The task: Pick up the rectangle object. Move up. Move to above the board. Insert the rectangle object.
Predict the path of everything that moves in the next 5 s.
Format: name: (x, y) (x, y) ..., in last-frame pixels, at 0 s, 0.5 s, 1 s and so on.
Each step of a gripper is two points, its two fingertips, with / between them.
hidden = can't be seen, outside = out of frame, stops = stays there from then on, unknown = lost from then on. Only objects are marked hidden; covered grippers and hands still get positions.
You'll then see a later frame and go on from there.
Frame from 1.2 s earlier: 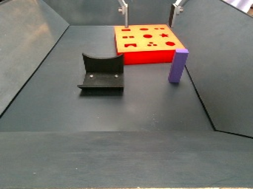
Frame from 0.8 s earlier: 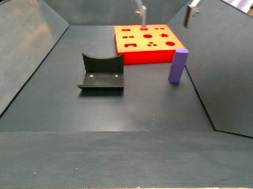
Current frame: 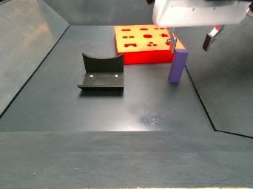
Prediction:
purple rectangular block: (178, 66) (178, 66) (181, 66) (182, 65) (185, 62) (189, 49) (201, 31) (206, 16) (211, 2) hidden hidden
gripper: (173, 52)/(202, 50) (166, 62)/(194, 61) (174, 63)/(186, 63) (176, 63)/(188, 63) (176, 61)/(189, 61) (181, 47)/(195, 47) (193, 28)/(207, 28) (202, 1)/(218, 2) outside outside outside

